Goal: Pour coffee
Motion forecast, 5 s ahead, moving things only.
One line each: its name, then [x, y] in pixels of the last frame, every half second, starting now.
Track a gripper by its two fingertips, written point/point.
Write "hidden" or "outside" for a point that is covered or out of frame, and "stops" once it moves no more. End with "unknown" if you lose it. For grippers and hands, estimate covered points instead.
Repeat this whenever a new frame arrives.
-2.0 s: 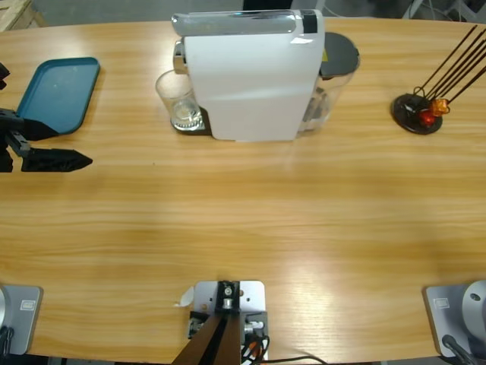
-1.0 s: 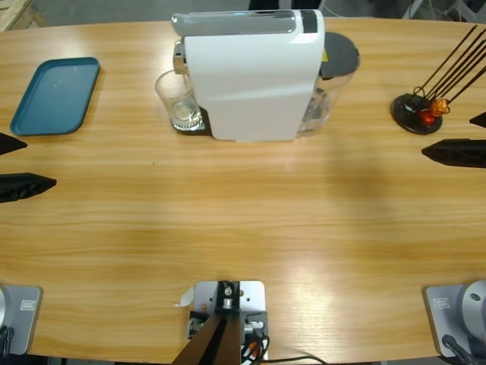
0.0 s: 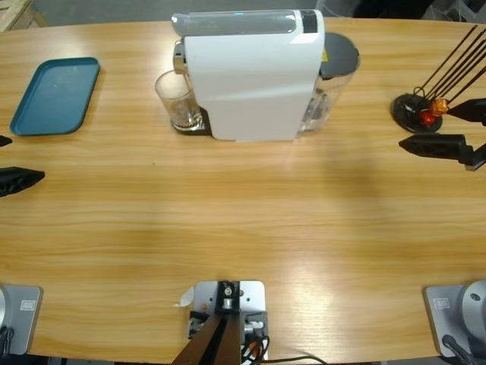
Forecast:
left gripper: [46, 174]/[13, 141] [44, 172]/[12, 139] [49, 171]/[17, 141] [34, 162]/[5, 124] [18, 149]/[0, 110] [20, 146]/[0, 106] [23, 148]/[0, 107] [25, 149]/[0, 108] [27, 150]/[0, 109] [32, 156]/[2, 113] [38, 161]/[8, 116]

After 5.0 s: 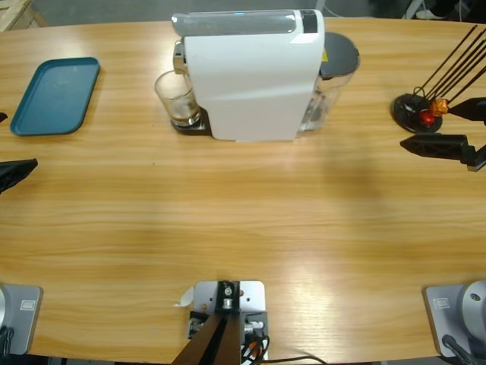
left gripper: [38, 161]/[8, 116] [38, 162]/[8, 116] [39, 162]/[8, 117] [40, 162]/[10, 119] [41, 163]/[11, 121] [24, 123]/[3, 84] [39, 130]/[8, 88] [107, 124]/[73, 87] [154, 111]/[130, 76] [173, 111]/[153, 76] [183, 105]/[165, 72]
right gripper: [399, 144]/[446, 111] [399, 144]/[446, 111] [399, 144]/[446, 111] [399, 144]/[446, 111] [399, 144]/[446, 111] [397, 145]/[444, 112] [392, 148]/[439, 115] [398, 138]/[447, 109] [400, 135]/[450, 108] [395, 137]/[445, 112] [389, 141]/[439, 115]

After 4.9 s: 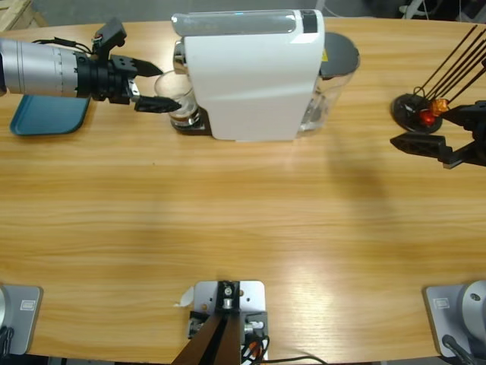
clear glass cup: [178, 100] [178, 100] [178, 98] [177, 96] [176, 93] [136, 86] [44, 71] [52, 80] [55, 76] stops
left gripper: [182, 106]/[163, 73] [190, 100]/[173, 68] [193, 103]/[177, 71] [193, 100]/[182, 72] [194, 97]/[185, 72] [150, 85]/[132, 65] [61, 61]/[46, 52] [68, 70]/[55, 61] [70, 65]/[56, 57] [69, 67]/[50, 56] [56, 81]/[28, 60]

